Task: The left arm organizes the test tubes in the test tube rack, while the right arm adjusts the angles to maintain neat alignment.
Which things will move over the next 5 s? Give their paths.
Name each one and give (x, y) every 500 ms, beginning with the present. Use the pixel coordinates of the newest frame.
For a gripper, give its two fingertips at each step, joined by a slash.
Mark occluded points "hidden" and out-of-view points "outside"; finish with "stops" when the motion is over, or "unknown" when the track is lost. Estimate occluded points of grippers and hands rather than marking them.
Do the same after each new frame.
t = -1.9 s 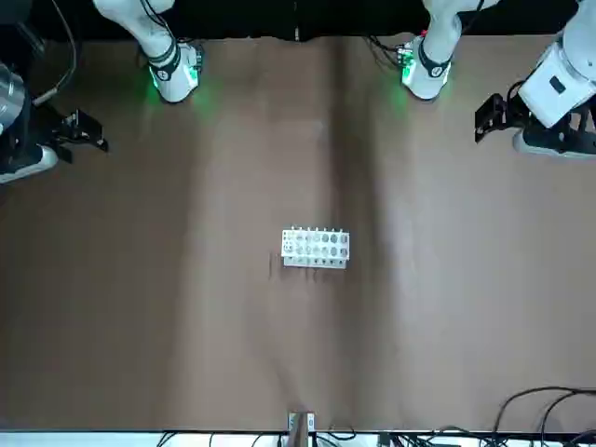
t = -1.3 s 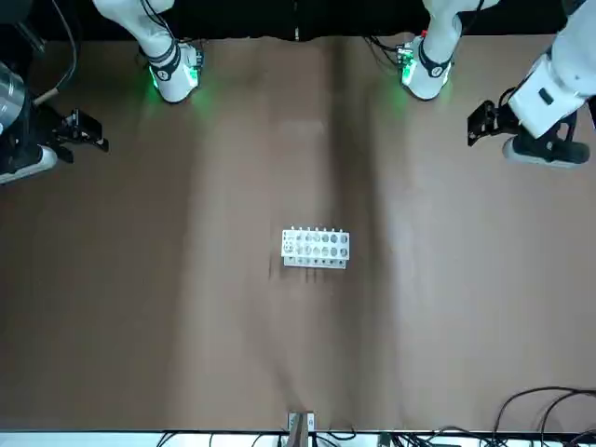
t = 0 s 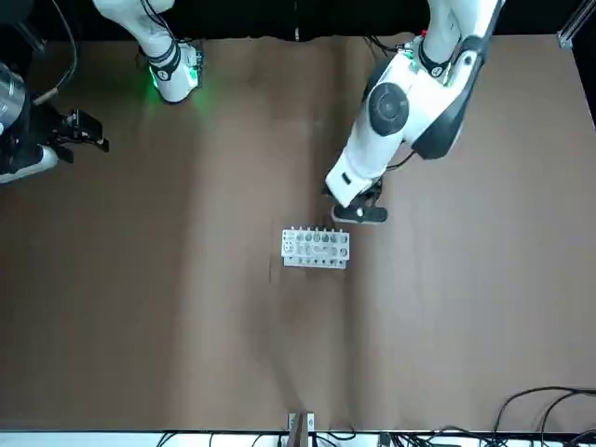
right gripper: (323, 195)/(330, 198) (304, 219)/(312, 223) (301, 232)/(310, 235) (302, 235)/(310, 239) stops

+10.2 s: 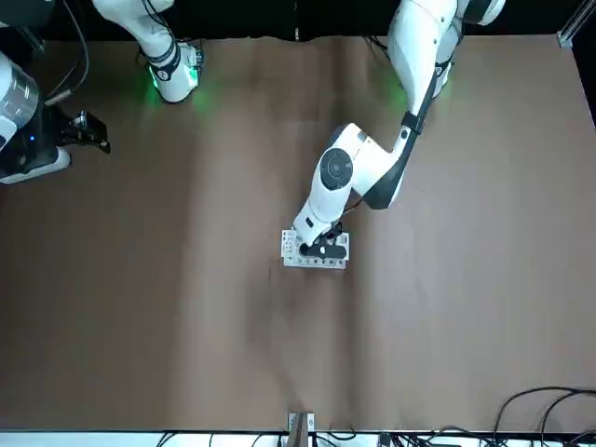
right gripper: (306, 243)/(310, 245) (307, 243)/(311, 245) (307, 241)/(311, 243) (306, 237)/(310, 239) (306, 232)/(309, 234) (307, 227)/(311, 229) (310, 228)/(313, 230) (309, 230)/(313, 232) (307, 232)/(311, 234) stops

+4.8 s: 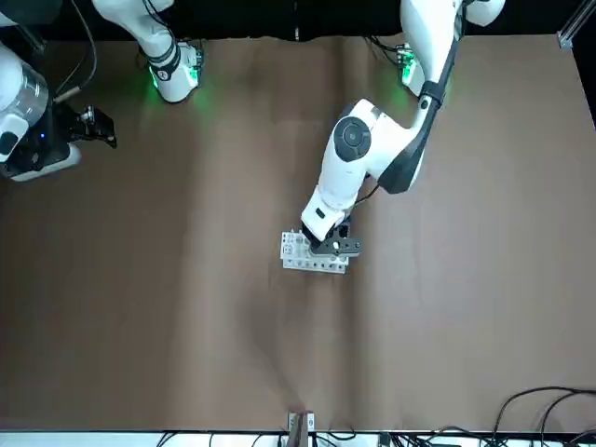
left gripper: (116, 148)/(114, 141) (116, 147)/(114, 140) (116, 147)/(114, 140) (116, 147)/(114, 140) (116, 147)/(114, 140) (116, 146)/(114, 139) (116, 146)/(114, 139) (135, 139)/(132, 132) (211, 145)/(207, 139) (255, 175)/(250, 168) (299, 207)/(294, 200)
right gripper: (305, 234)/(309, 236) (305, 235)/(308, 237) (304, 237)/(308, 239) (303, 237)/(308, 241) (301, 240)/(309, 243) (320, 245)/(327, 247) (391, 218)/(389, 210) (479, 182)/(480, 174) (507, 176)/(509, 168) (500, 180)/(502, 172) (499, 181)/(501, 172)

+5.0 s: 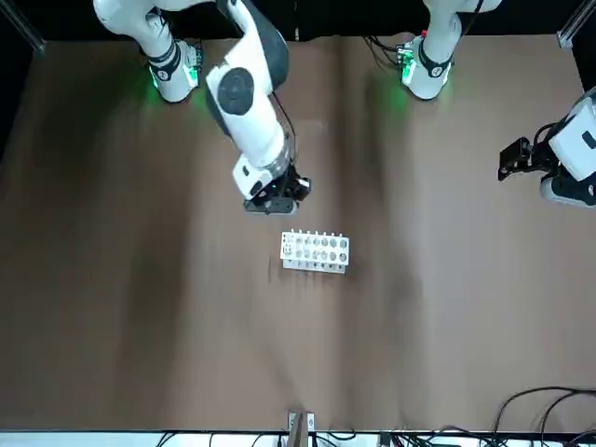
left gripper: (299, 207)/(294, 200) (328, 232)/(320, 226) (333, 245)/(323, 237) (333, 248)/(322, 239) (330, 250)/(320, 242) (327, 251)/(319, 244) (323, 250)/(319, 245) (321, 250)/(319, 246) (320, 251)/(317, 247) (318, 251)/(316, 247) (318, 245)/(315, 241)

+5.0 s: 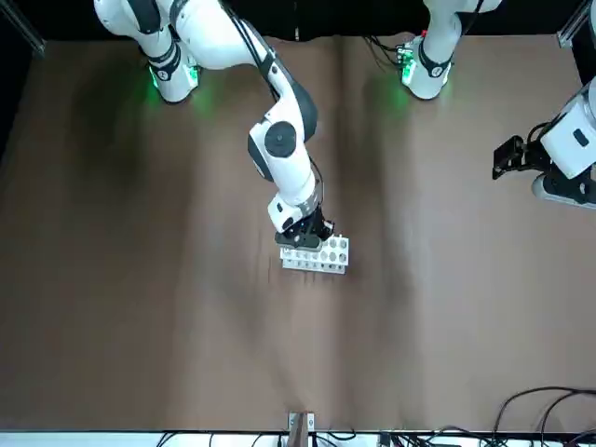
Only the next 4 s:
left gripper: (318, 245)/(315, 241) (313, 226)/(310, 222) (262, 220)/(259, 216) (186, 221)/(184, 216) (108, 200)/(106, 195) (97, 183)/(96, 177) (97, 176)/(95, 169) (102, 174)/(99, 166) (106, 172)/(102, 164)

